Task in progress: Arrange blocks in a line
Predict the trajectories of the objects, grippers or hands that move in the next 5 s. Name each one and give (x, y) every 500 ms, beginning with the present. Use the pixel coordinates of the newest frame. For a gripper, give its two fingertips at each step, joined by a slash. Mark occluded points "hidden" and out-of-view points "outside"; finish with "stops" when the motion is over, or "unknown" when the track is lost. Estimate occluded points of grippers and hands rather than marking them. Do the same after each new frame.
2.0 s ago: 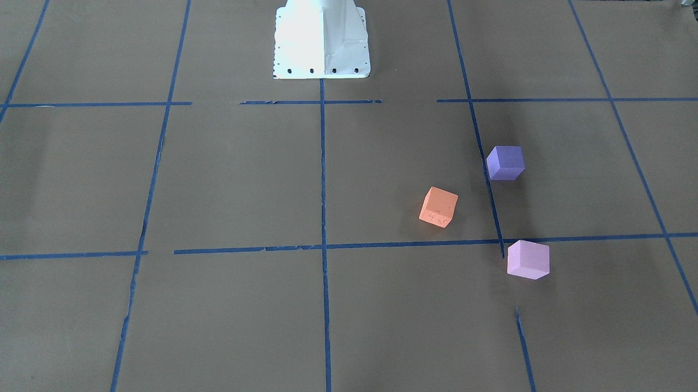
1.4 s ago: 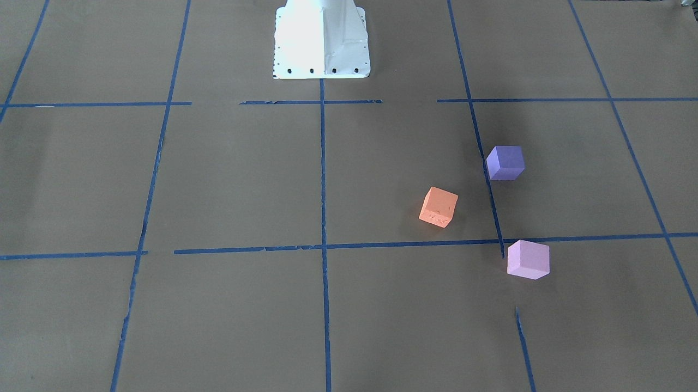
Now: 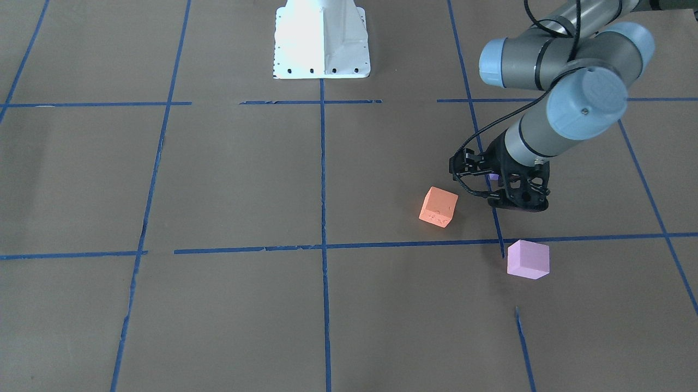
orange block: (438, 207) (438, 207) (438, 207) (438, 207) (437, 207) (435, 207) (441, 202) (467, 186) (513, 186) (569, 192) (563, 201)
robot's left gripper: (498, 183)/(457, 177) (470, 193)/(431, 186) (460, 203)/(422, 195) (456, 203)/(419, 195) (453, 208)/(416, 200) (449, 209)/(413, 201) (445, 210)/(422, 205) (470, 192)/(445, 187) (527, 177)/(498, 172) (588, 192)/(561, 190) (582, 213)/(557, 213)

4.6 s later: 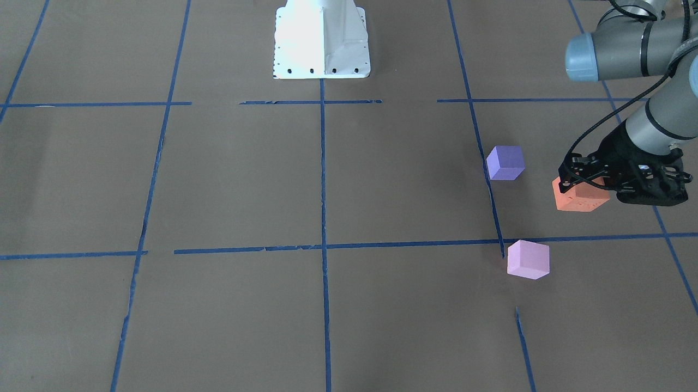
orange block: (579, 194) (559, 203) (540, 211) (532, 211) (525, 211) (517, 211) (512, 212) stops
robot's left gripper: (592, 195)/(565, 194) (575, 214)/(550, 213) (549, 210)/(525, 209) (536, 210)/(513, 208) (531, 213)/(509, 211) (525, 213)/(504, 211) (528, 212)/(500, 210) (533, 212)/(498, 209) (534, 212)/(498, 208) (535, 211)/(499, 208) (548, 211)/(510, 207)

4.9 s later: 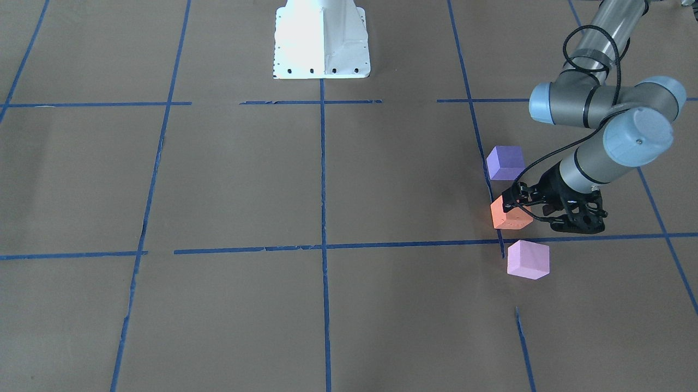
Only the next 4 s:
robot's left gripper: (542, 212)/(505, 209) (584, 202)/(541, 196) (695, 190)/(644, 181) outside outside outside outside stops

